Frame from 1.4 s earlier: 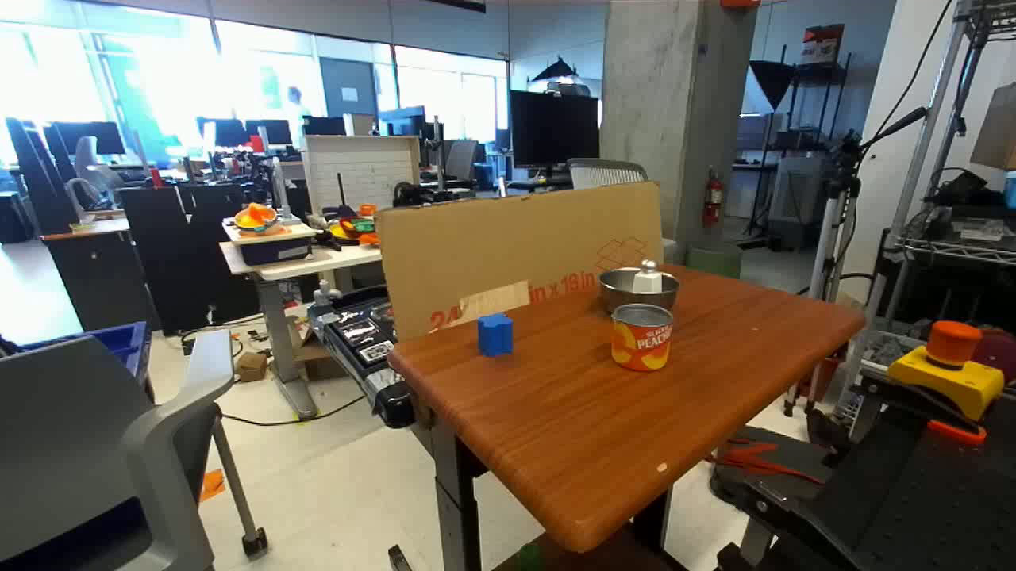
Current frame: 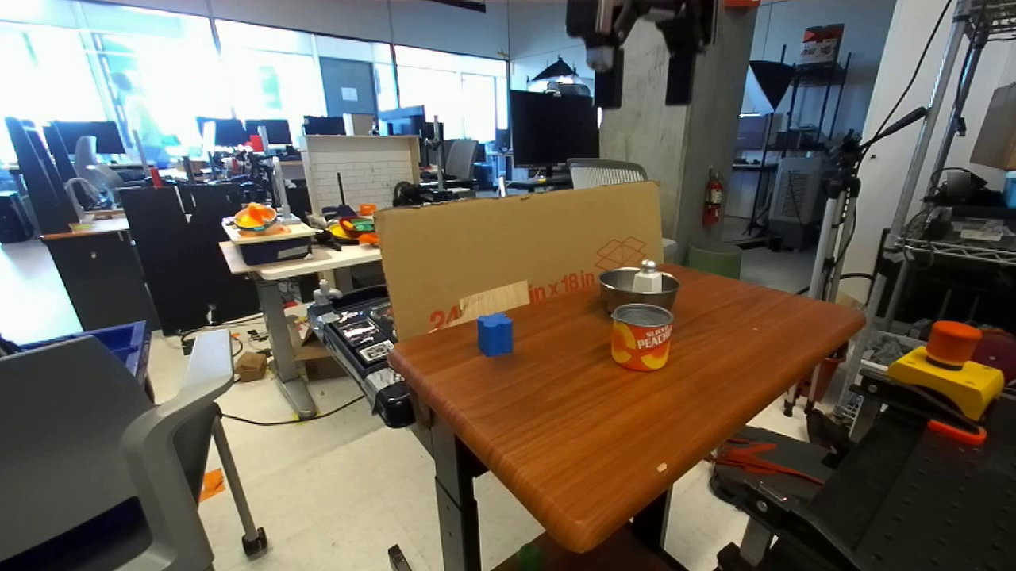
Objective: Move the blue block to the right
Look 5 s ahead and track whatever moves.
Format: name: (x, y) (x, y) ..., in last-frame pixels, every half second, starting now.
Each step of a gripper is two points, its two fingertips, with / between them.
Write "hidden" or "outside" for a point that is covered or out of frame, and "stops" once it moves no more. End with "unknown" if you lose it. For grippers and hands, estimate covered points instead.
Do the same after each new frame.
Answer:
blue block: (495, 335) (495, 335) (495, 335) (495, 335) (495, 335) (497, 334) (483, 320) (544, 260) (610, 229) (664, 253) (676, 270)
gripper: (675, 105)/(610, 109) (606, 202)/(541, 212) (565, 249)/(499, 265) (554, 279)/(490, 300) (548, 304)/(485, 329) (529, 322)/(488, 340) (501, 312)/(473, 325) (532, 238)/(505, 248) (639, 216)/(613, 225) (681, 249)/(657, 258) (695, 263)/(671, 271)

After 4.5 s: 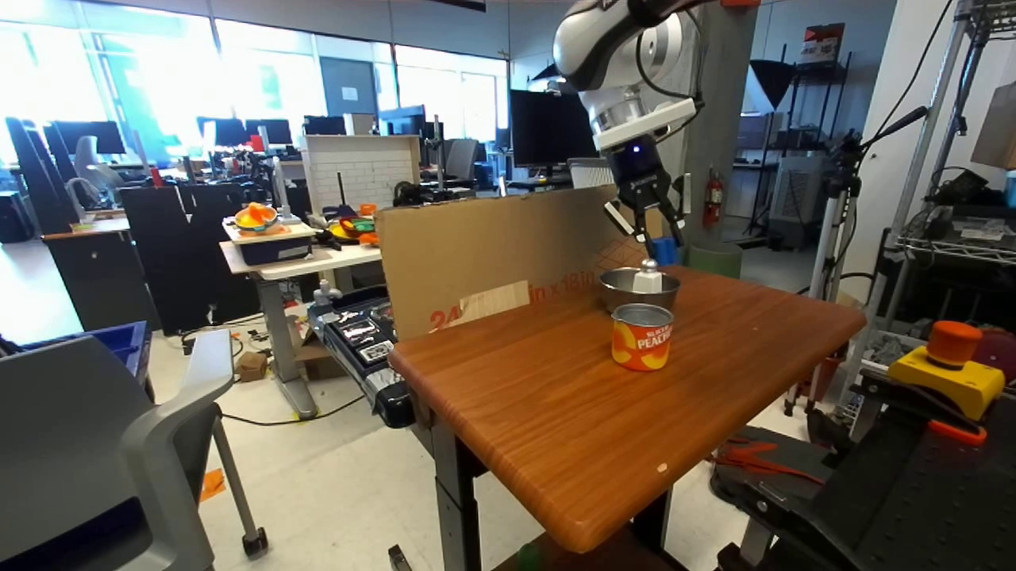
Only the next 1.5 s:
blue block: (664, 252) (675, 269) (685, 278) (691, 280)
gripper: (680, 247)/(655, 256) (695, 262)/(671, 270) (702, 276)/(678, 284) (701, 249)/(658, 263)

